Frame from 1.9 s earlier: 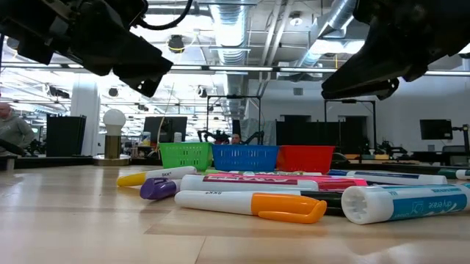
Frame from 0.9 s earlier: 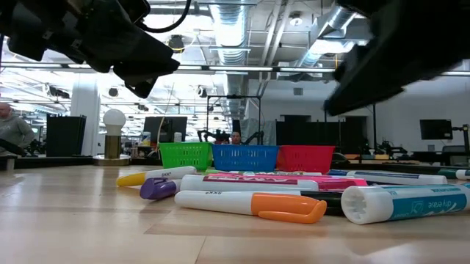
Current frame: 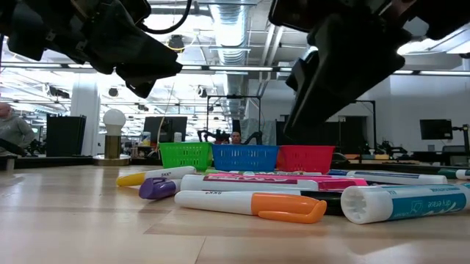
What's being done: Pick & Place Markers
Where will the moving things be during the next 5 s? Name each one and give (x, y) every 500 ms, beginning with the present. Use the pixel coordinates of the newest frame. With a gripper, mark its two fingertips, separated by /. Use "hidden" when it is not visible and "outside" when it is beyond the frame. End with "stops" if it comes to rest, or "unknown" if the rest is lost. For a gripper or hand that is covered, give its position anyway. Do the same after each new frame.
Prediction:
pink highlighter marker: (286, 180) (286, 180) (286, 180) (284, 180) (281, 180) (279, 179) (277, 177) (267, 171) (246, 109) (238, 34) hidden
robot's left gripper: (181, 69)/(175, 59) (178, 77)/(172, 68) (178, 79)/(171, 71) (171, 78)/(164, 68) (171, 79)/(164, 69) (171, 79)/(164, 69) (171, 79)/(164, 69) (171, 79)/(164, 69) (178, 77)/(174, 68) (197, 61)/(195, 52) (242, 34)/(240, 22)
robot's right gripper: (299, 129)/(291, 134) (299, 132)/(291, 136) (332, 129)/(321, 132) (322, 180)/(313, 176) (317, 190)/(310, 186) (310, 203)/(304, 198) (306, 196)/(302, 193) (297, 182)/(294, 180) (275, 119)/(274, 117) (254, 45)/(258, 44) outside

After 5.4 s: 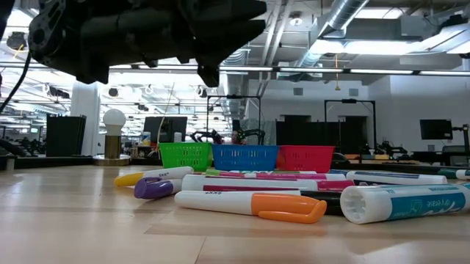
robot's left gripper: (268, 19)/(266, 4) outside outside outside (264, 5)/outside outside outside outside outside outside outside
robot's right gripper: outside outside outside/(273, 0) (265, 2)/(270, 3) (266, 2)/(271, 3) (266, 2)/(271, 4) (267, 4)/(272, 5) (265, 2)/(270, 3) (261, 9)/(267, 10) (261, 10)/(267, 12) (262, 26)/(279, 26)

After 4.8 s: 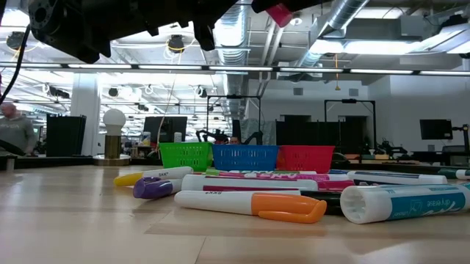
pink highlighter marker: (261, 0) (260, 19) (244, 51) (228, 58) (235, 93) (234, 107) (232, 112) (230, 126) (230, 142) (231, 149) (231, 149)
robot's left gripper: outside (259, 9)/(260, 3) (246, 42)/(247, 38) (222, 59)/(224, 57) (239, 95)/(241, 95) (235, 103)/(238, 102) (234, 107)/(236, 107) (233, 126)/(236, 126) (232, 126)/(237, 126) (232, 121)/(238, 121) (204, 117)/(209, 116)
robot's right gripper: (256, 11)/(270, 16) (300, 59)/(308, 45) (316, 135)/(313, 120) (299, 52)/(290, 63) (296, 91)/(293, 97) (292, 103)/(291, 106) stops

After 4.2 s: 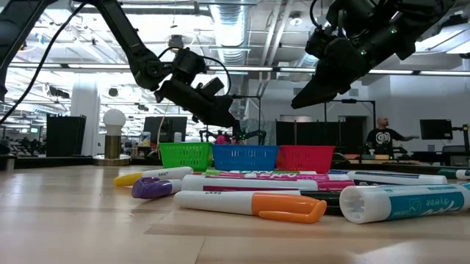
robot's left gripper: (232, 125)/(238, 125) (224, 115)/(229, 114) (202, 127)/(207, 126) (210, 131)/(211, 131) (215, 130)/(215, 130) (219, 134)/(219, 134) (227, 138)/(227, 138) (213, 137)/(213, 137) (208, 115)/(208, 115) (208, 138)/(208, 138) (214, 138)/(214, 138)

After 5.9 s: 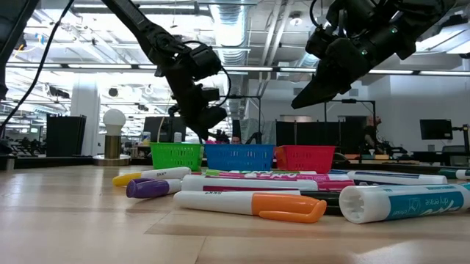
red plastic basket: (305, 160) (305, 160) (305, 160) (305, 160) (305, 160) (305, 160) (305, 160) (305, 160) (305, 160) (302, 160) (293, 159)
robot's left gripper: (205, 138)/(205, 138) (209, 135)/(209, 135) (220, 128)/(220, 128) (188, 95)/(188, 95) (147, 115)/(147, 115) (139, 111)/(139, 111) (121, 113)/(121, 113) (116, 128)/(116, 128) (119, 135)/(119, 135) stops
robot's right gripper: (293, 104)/(292, 107) (293, 104)/(292, 107) (293, 104)/(292, 107) (302, 117)/(307, 117) (327, 124)/(334, 122) (361, 129)/(370, 126) (374, 128)/(384, 124) (367, 127)/(377, 124) (375, 154)/(384, 150) (357, 157)/(366, 153) (338, 150)/(346, 147)

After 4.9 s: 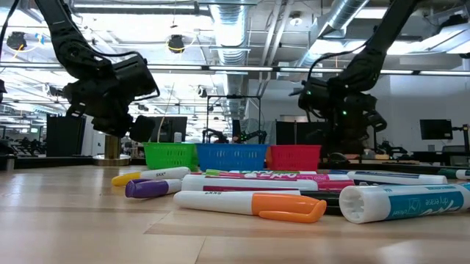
green plastic basket: (170, 157) (172, 153) (172, 157) (172, 157) (172, 157) (172, 157) (172, 157) (184, 157) stops
blue plastic basket: (231, 158) (231, 158) (233, 158) (233, 158) (233, 158) (233, 158) (233, 158) (245, 158) stops
red plastic basket: (293, 159) (293, 159) (294, 159) (294, 159) (294, 159) (294, 159) (294, 159) (305, 160) stops
robot's left gripper: (121, 134)/(121, 134) (124, 135)/(124, 135) (131, 118)/(131, 118) (117, 115)/(117, 115) (113, 132)/(113, 132) (118, 133)/(118, 133) (120, 143)/(120, 143) (135, 142)/(135, 142) (136, 135)/(136, 135) (152, 103)/(152, 103) (154, 95)/(154, 95)
robot's right gripper: (339, 151)/(348, 147) (343, 139)/(352, 135) (348, 118)/(357, 114) (356, 119)/(365, 115) (359, 118)/(368, 114) (358, 118)/(367, 114) (356, 116)/(365, 112) (355, 116)/(364, 112) (350, 115)/(358, 110) (277, 103)/(279, 99) (249, 82)/(249, 82)

